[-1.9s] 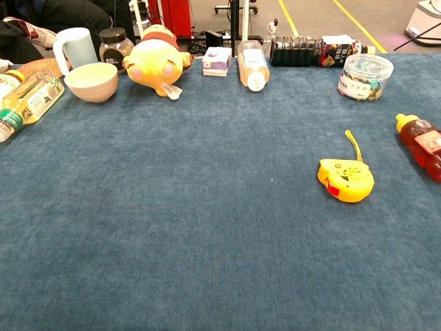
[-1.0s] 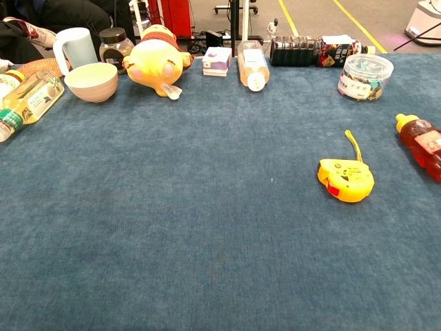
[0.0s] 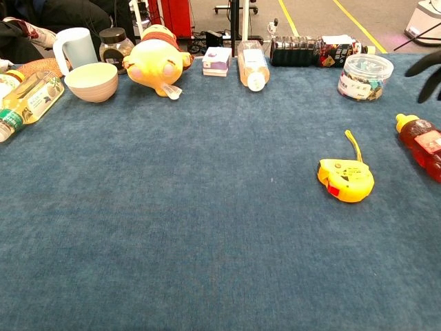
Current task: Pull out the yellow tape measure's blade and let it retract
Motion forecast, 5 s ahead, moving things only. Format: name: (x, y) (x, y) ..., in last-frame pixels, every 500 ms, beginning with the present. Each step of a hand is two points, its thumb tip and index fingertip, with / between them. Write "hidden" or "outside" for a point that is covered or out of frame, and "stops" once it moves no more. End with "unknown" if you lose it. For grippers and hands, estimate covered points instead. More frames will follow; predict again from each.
yellow tape measure: (346, 179) (346, 179) (346, 179) (346, 179) (346, 179) (345, 169) (346, 164) (346, 166) (347, 166) (344, 165) (337, 156)
right robot hand: (440, 128)/(407, 75) (380, 161)/(341, 105) (348, 179)/(312, 126) (346, 189)/(315, 139) (348, 196)/(321, 147) (349, 186)/(324, 140) (357, 186)/(331, 142) (359, 192)/(334, 147) (352, 186)/(338, 148) (345, 182)/(337, 147) (339, 174)/(331, 138)

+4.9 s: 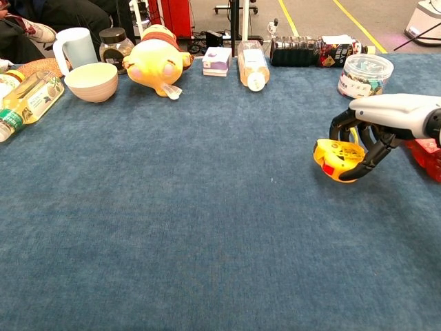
yellow tape measure: (340, 159) (328, 143) (322, 135) (321, 134) (324, 130) (324, 127) (323, 128) (321, 129) (314, 125) (311, 126) (309, 126)
left robot hand: outside (19, 88)/(23, 83) (88, 98)/(86, 90) (176, 102)/(163, 91) (222, 101)/(203, 91) (246, 100)/(227, 92) (257, 102)/(247, 93) (267, 105)/(267, 97) (278, 103)/(277, 97) (281, 105)/(277, 100) (284, 106)/(276, 102)
right robot hand: (340, 177)/(333, 141) (332, 163)/(321, 123) (326, 157)/(314, 115) (326, 156)/(313, 113) (328, 153)/(316, 109) (328, 150)/(316, 106) (328, 151)/(316, 107) (327, 152)/(313, 108) (320, 148)/(306, 103) (317, 149)/(303, 103) (315, 150)/(301, 103)

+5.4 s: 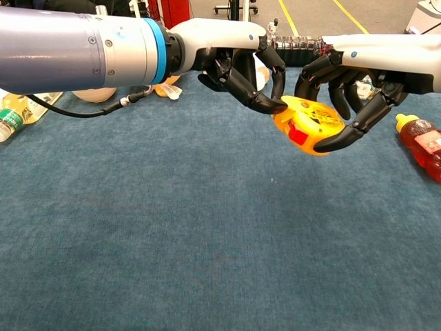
yellow tape measure: (309, 124) (312, 124) (314, 121) (319, 119) (326, 119) (337, 125) (351, 130) (365, 133) (376, 135) (381, 137) (377, 137)
left robot hand: (286, 106)/(275, 101) (283, 104)/(264, 100) (281, 100)/(259, 96) (278, 95)/(256, 91) (271, 93)/(250, 90) (252, 93)/(232, 89) (215, 93)/(197, 89) (174, 95)/(156, 88) (138, 100)/(120, 92) (117, 105)/(101, 96) (126, 106)/(110, 97)
right robot hand: (315, 148)/(301, 101) (318, 147)/(304, 101) (320, 145)/(306, 99) (324, 142)/(311, 96) (332, 142)/(318, 97) (343, 147)/(328, 103) (358, 152)/(341, 109) (373, 155)/(354, 113) (384, 157)/(365, 115) (390, 159)/(370, 117) (386, 159)/(365, 117)

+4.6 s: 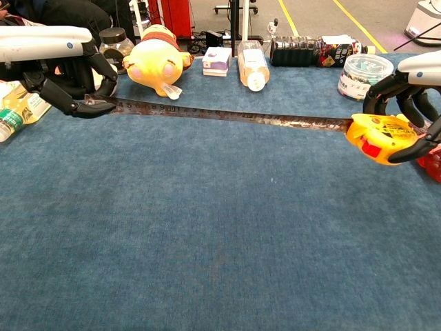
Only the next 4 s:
yellow tape measure: (382, 138) (376, 137) (364, 134) (363, 135) (361, 144) (352, 158) (355, 172) (351, 176) (350, 177)
left robot hand: (114, 106)/(99, 97) (129, 105)/(112, 97) (177, 108)/(159, 99) (190, 121)/(202, 96) (146, 98)/(166, 68) (83, 80)/(106, 46) (55, 82)/(80, 48) (18, 88)/(21, 30) outside
right robot hand: (390, 159)/(370, 118) (385, 159)/(364, 117) (372, 157)/(351, 114) (370, 158)/(351, 115) (369, 165)/(350, 123) (359, 179)/(342, 137) (359, 180)/(327, 131) (367, 157)/(342, 116) (415, 115)/(418, 92)

